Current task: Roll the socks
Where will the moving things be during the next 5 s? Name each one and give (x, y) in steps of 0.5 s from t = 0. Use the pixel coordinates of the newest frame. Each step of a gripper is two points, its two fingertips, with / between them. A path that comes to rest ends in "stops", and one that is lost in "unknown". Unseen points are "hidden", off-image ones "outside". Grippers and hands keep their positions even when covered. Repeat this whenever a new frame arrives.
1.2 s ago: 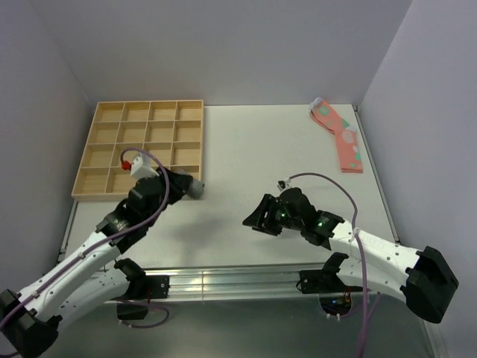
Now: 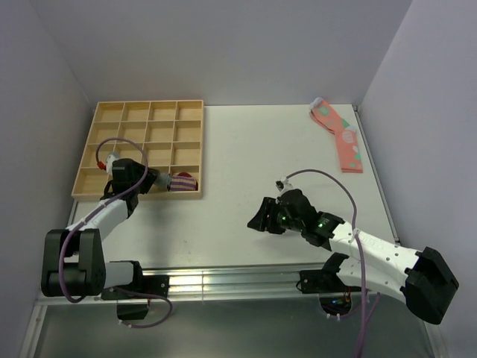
gray rolled sock: (161, 180) (160, 182) (158, 182) (157, 181) (157, 182) (157, 182) (154, 184) (152, 185) (150, 184) hidden hidden
robot's left gripper: (153, 177)/(157, 171) (153, 180)/(156, 173) (150, 181)/(154, 174) (150, 181)/(154, 174) (150, 181)/(154, 174) (148, 183)/(153, 174) (141, 188)/(150, 174) (141, 186)/(150, 172) (136, 184)/(146, 170) (136, 170)/(147, 157) (176, 189)/(189, 187)
robot's right gripper: (248, 224)/(257, 226) (248, 227)/(257, 228) (249, 228)/(258, 230) (249, 230)/(258, 232) (249, 230)/(258, 232) (249, 231)/(258, 233) (249, 231)/(257, 233) (248, 231)/(256, 232) (247, 232)/(256, 233) (247, 226)/(256, 227) (249, 209)/(267, 212)

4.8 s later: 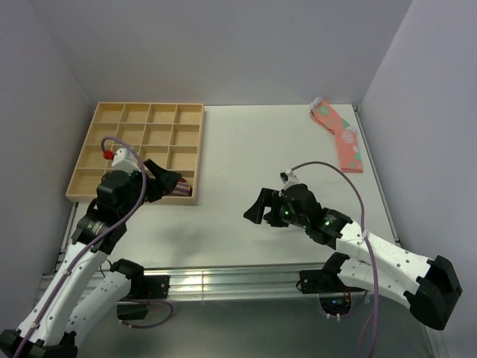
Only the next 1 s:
robot's left gripper: (165, 180)/(179, 173) (185, 200)/(197, 203) (187, 201)/(199, 205)
robot's right gripper: (245, 214)/(263, 216) (260, 206)/(279, 208) (269, 208)/(288, 211)

